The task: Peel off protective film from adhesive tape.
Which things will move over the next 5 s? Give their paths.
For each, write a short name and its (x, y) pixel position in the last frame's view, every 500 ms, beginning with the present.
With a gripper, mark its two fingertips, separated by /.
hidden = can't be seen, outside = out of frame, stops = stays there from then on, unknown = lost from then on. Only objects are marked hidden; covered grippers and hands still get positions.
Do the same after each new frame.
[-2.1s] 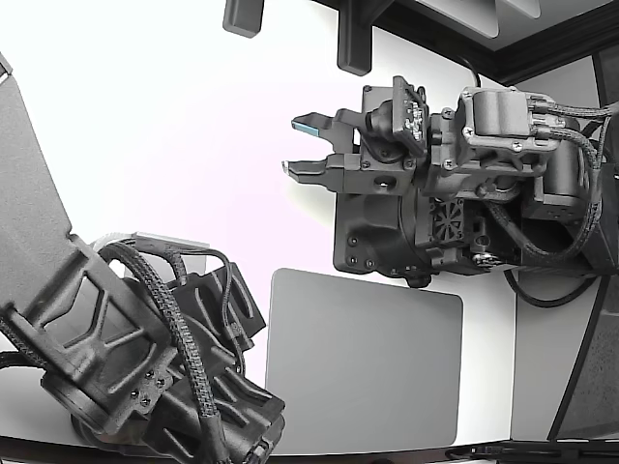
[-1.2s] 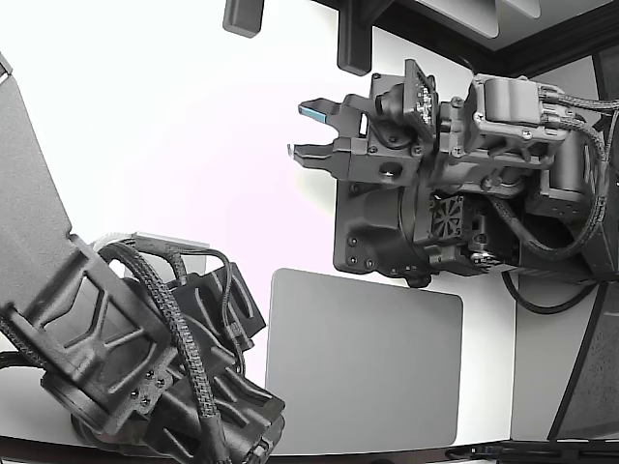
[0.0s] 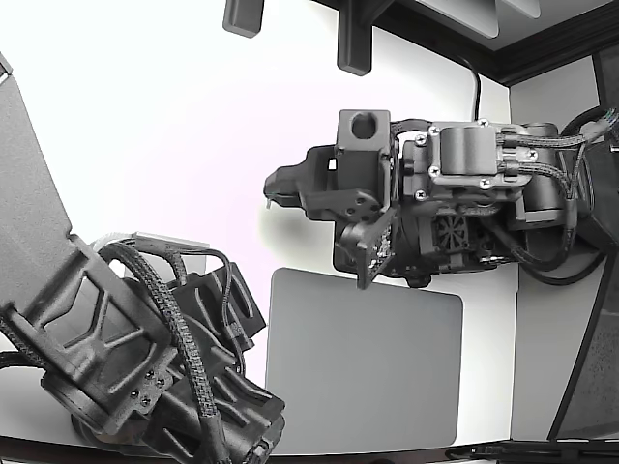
right gripper: (266, 195)/(265, 188) (256, 199)/(253, 192) (245, 203)/(242, 197) (232, 206)/(228, 202) (223, 214)/(219, 211) (223, 226)/(219, 222) (221, 230)/(217, 226) (218, 231)/(214, 227) stops

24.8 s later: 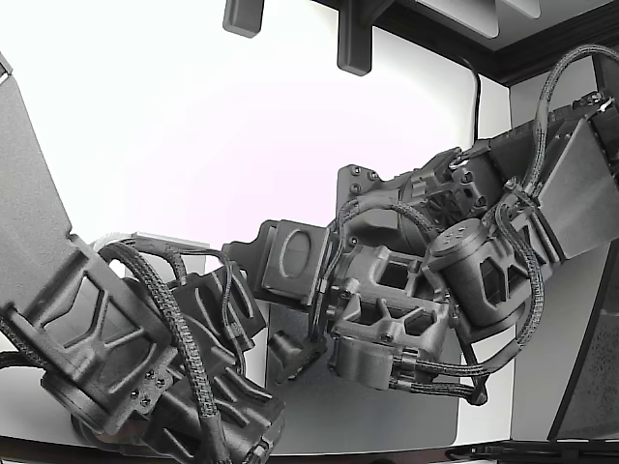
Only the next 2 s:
right gripper: (222, 255)/(221, 251) (228, 217)/(225, 211) (272, 181)/(283, 153) (314, 143)/(334, 101) (337, 118)/(359, 75)

